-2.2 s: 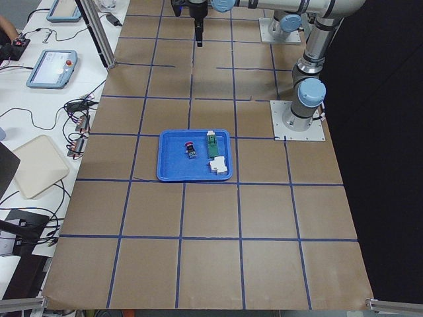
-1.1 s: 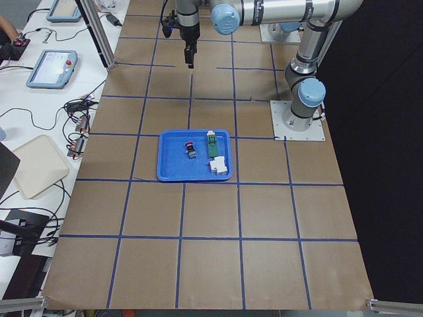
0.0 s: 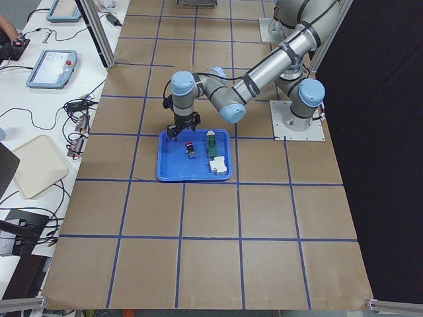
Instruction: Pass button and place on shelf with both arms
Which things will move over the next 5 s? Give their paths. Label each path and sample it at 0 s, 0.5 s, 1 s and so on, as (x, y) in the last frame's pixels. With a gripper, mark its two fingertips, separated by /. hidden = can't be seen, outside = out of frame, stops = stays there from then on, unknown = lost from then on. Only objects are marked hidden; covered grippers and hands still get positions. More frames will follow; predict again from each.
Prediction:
red-capped black push button: (190, 150) (190, 150) (190, 150) (190, 150) (190, 150) (189, 149) (185, 130) (181, 106) (180, 72) (181, 31) hidden
robot's left gripper: (177, 140)/(193, 131) (182, 150)/(199, 144) (183, 153)/(201, 147) (187, 158)/(202, 152) (191, 159)/(201, 155) (190, 156)/(197, 154) (185, 147)/(192, 144) (179, 116)/(185, 114) (179, 77)/(185, 76) (182, 37)/(189, 37) (187, 12)/(194, 13)

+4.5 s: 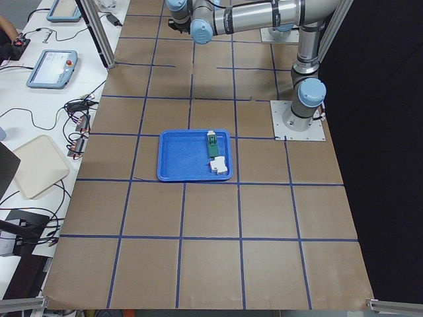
robot's left gripper: (182, 35)/(189, 35) (187, 11)/(194, 11) outside outside outside outside outside outside outside outside (180, 10)/(198, 6)

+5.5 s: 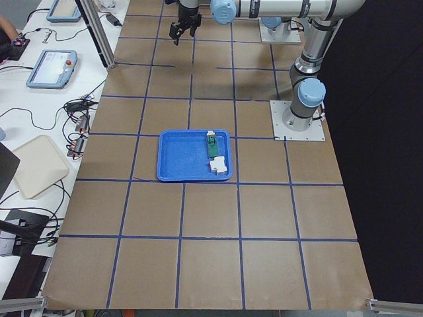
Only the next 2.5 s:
robot's left gripper: (177, 45)/(191, 37) (178, 55)/(189, 47) (189, 56)/(198, 48) (194, 56)/(201, 46) (198, 58)/(203, 47) (199, 57)/(203, 46)

